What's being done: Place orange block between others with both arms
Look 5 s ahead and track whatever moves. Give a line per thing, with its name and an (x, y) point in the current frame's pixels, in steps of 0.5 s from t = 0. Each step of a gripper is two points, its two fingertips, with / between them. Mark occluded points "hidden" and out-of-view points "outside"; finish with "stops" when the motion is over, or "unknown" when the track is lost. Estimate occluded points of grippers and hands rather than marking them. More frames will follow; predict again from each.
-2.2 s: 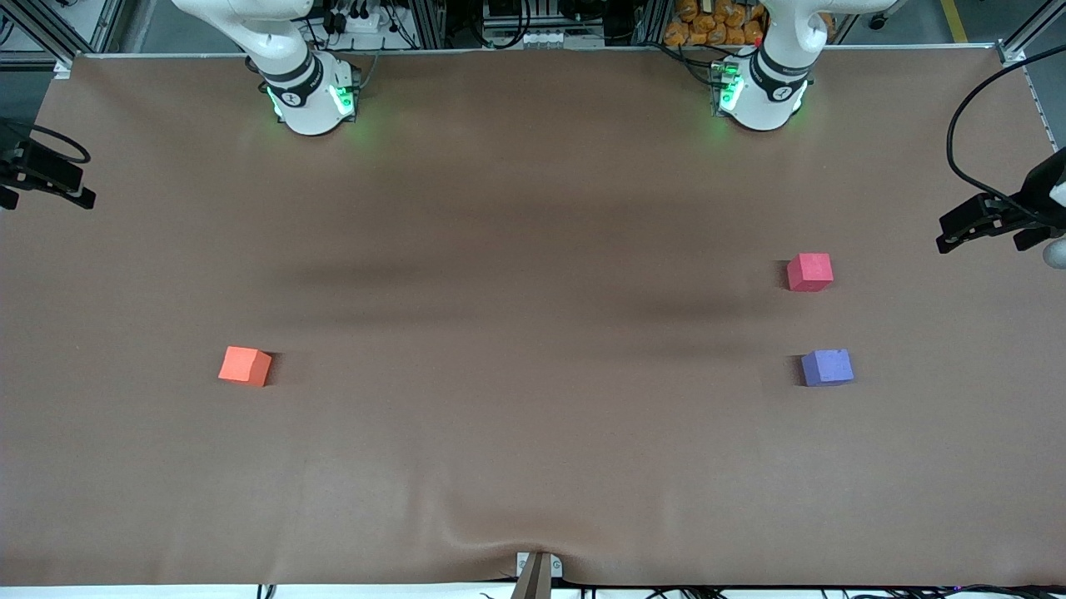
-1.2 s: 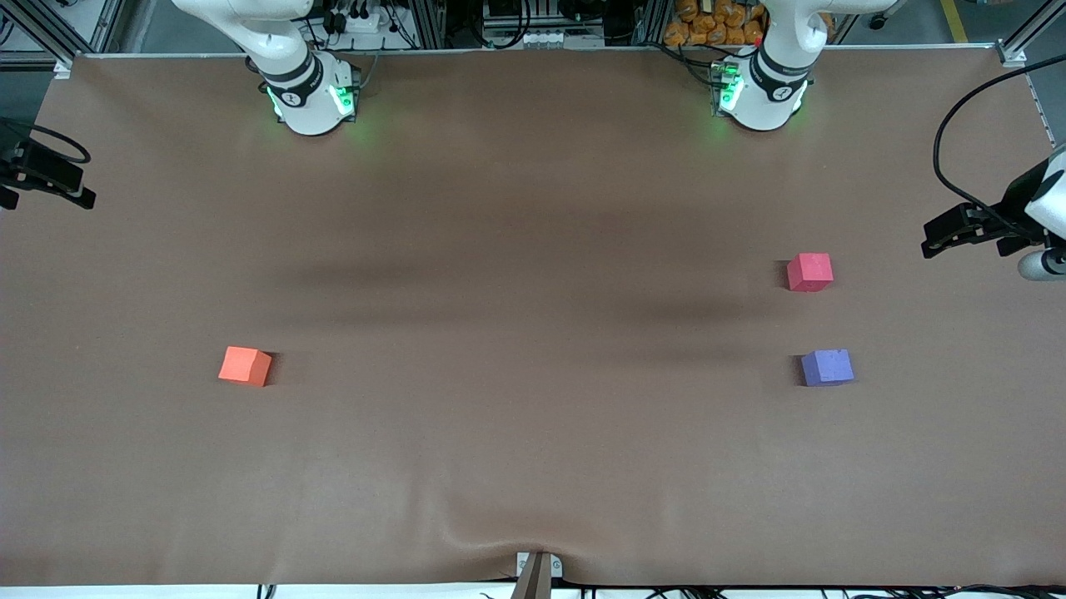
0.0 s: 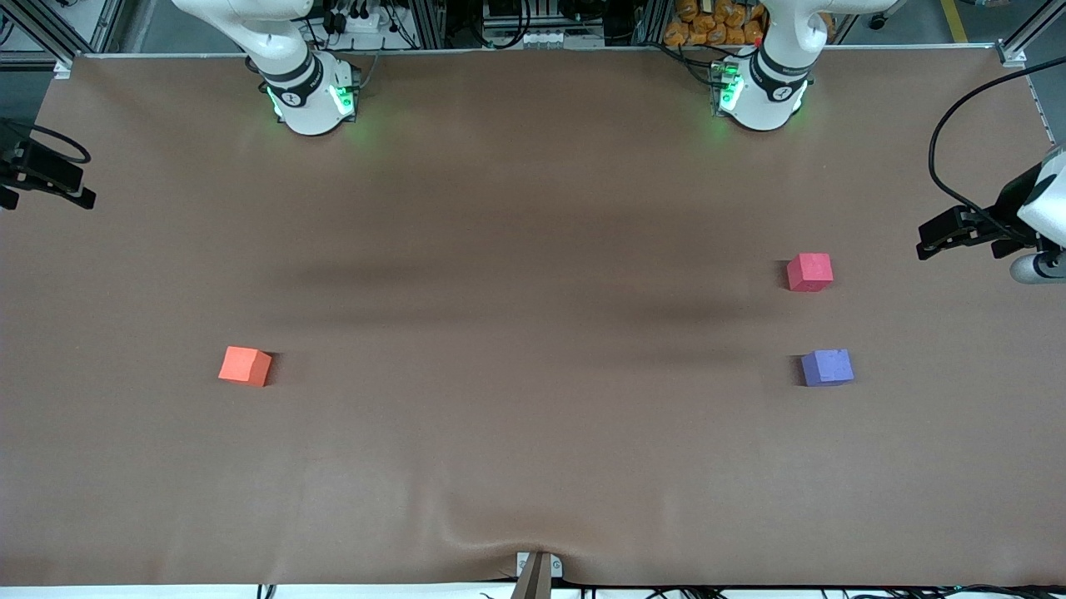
robot's right gripper: (19, 202)/(91, 202) (19, 203)/(91, 202) (19, 203)/(91, 202) (26, 206)/(97, 205) (116, 251)/(178, 246) (153, 304)/(207, 302) (160, 350)/(207, 353) (172, 363)/(218, 366) (189, 375)/(234, 377) (202, 374)/(246, 377) (206, 372)/(249, 376)

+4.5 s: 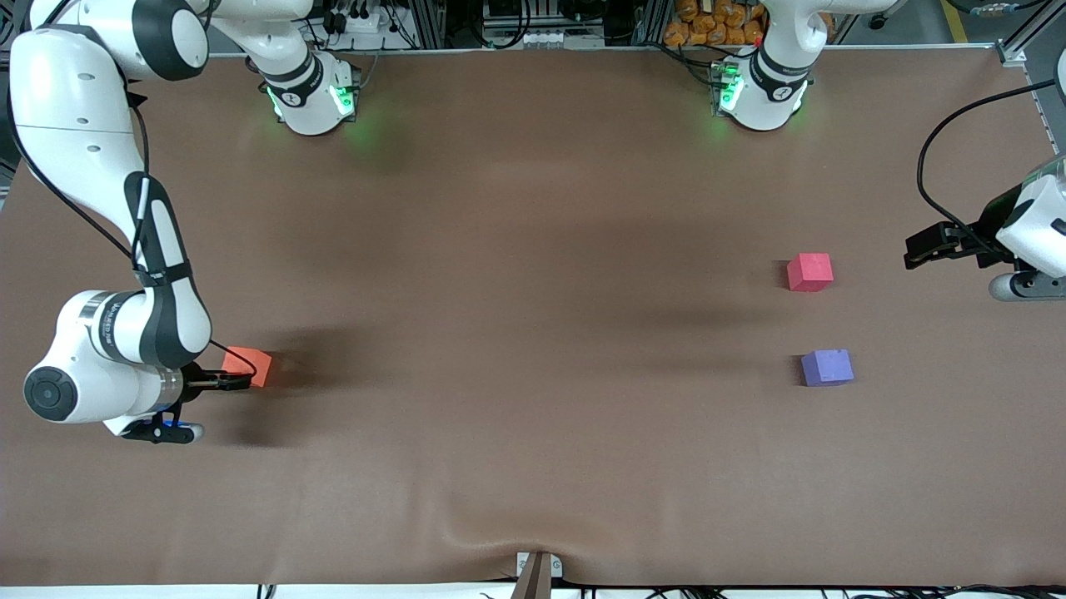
orange block: (245, 366) (245, 366) (245, 366) (281, 367) (398, 345) (486, 321) (503, 320) stops
robot's left gripper: (910, 264)/(976, 261) (910, 264)/(977, 261) (909, 264)/(975, 261) (906, 265)/(973, 263) (905, 266)/(970, 264) (901, 267)/(966, 265) (898, 268)/(962, 266) (898, 269)/(961, 267) (897, 270)/(959, 268) (885, 272)/(946, 271) (813, 296)/(872, 295)
robot's right gripper: (203, 374)/(246, 377) (207, 371)/(250, 375) (224, 361)/(259, 364) (238, 362)/(262, 366) (393, 344)/(417, 350) (484, 308)/(509, 311) (493, 310)/(516, 312) (483, 318)/(525, 325) (387, 319)/(434, 331) (243, 346)/(291, 353) (162, 342)/(208, 344)

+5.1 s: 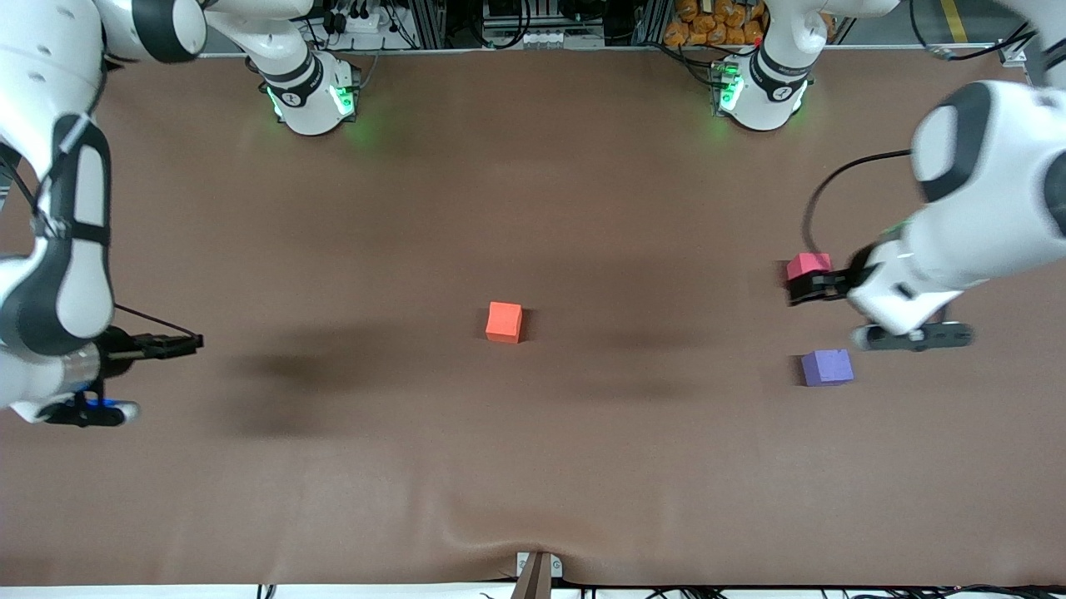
orange block: (503, 323) (503, 323) (503, 323) (503, 323) (503, 323) (503, 323) (503, 323) (503, 323) (503, 323) (513, 326) (551, 329)
robot's left gripper: (795, 300)/(854, 298) (677, 323)/(733, 319) (617, 353)/(668, 348) (555, 347)/(603, 340) (509, 317)/(557, 316) (492, 310)/(538, 312) (485, 314)/(529, 319) (482, 313)/(525, 319) (488, 317)/(518, 322) (493, 320)/(517, 323) (534, 328)/(560, 328)
robot's right gripper: (154, 339)/(201, 340) (87, 264)/(143, 262) (63, 236)/(122, 234) (23, 204)/(86, 205) (11, 197)/(77, 198) (17, 196)/(91, 202) (11, 212)/(81, 212) (21, 206)/(85, 211) (11, 209)/(81, 209) (21, 211)/(91, 208) (22, 210)/(94, 208)

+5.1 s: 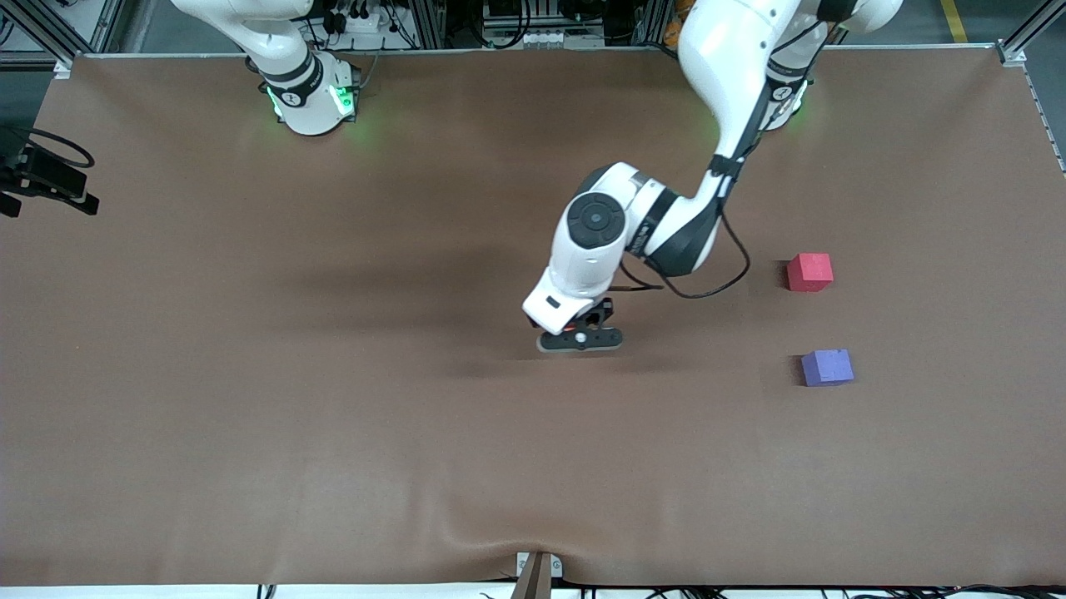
orange block: (566, 329) (657, 337) (716, 328) (773, 317) (830, 306) (828, 314) (825, 322) stops
robot's left gripper: (548, 329)/(575, 327) (643, 335)/(671, 333) (746, 322)/(773, 319) (821, 309)/(848, 309) (821, 303)/(847, 304) (824, 315)/(849, 316) (819, 320)/(843, 320) (808, 321)/(832, 322) (804, 326)/(848, 327) (833, 337)/(882, 340) (853, 340)/(906, 345)
robot's right gripper: (22, 210)/(94, 208) (16, 209)/(89, 208) (19, 210)/(93, 208) (19, 212)/(93, 210) (12, 215)/(86, 214) (7, 215)/(81, 215) (3, 213)/(76, 213) (3, 212)/(77, 212) (4, 212)/(77, 212) outside/(73, 213) outside/(70, 218)

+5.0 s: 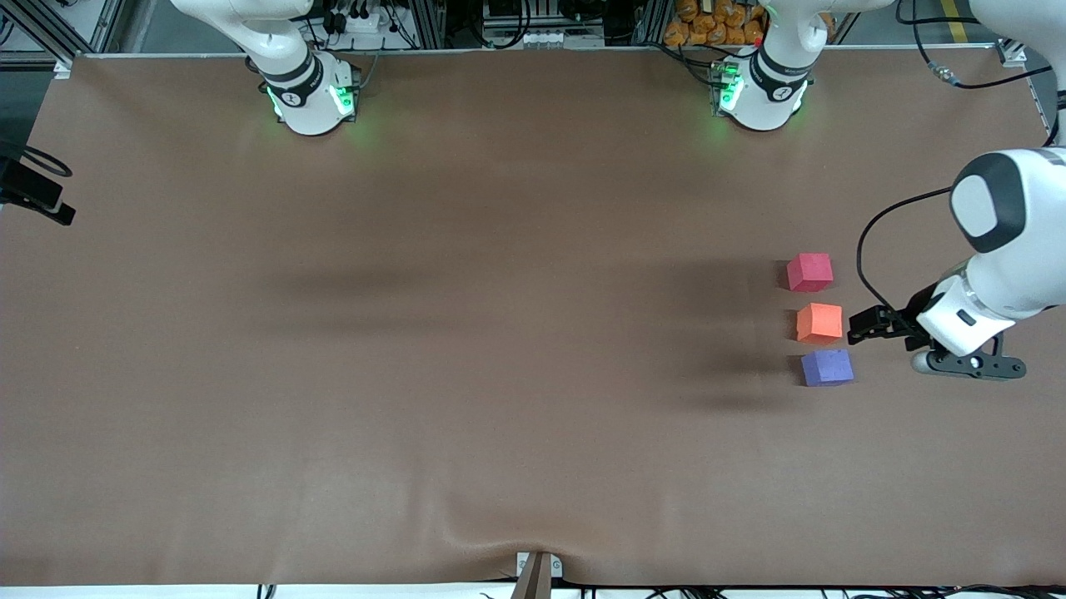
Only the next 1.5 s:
robot's left gripper: (853, 340)/(906, 345) (882, 327)/(941, 334) (902, 258)/(970, 261) (956, 189)/(1033, 188)

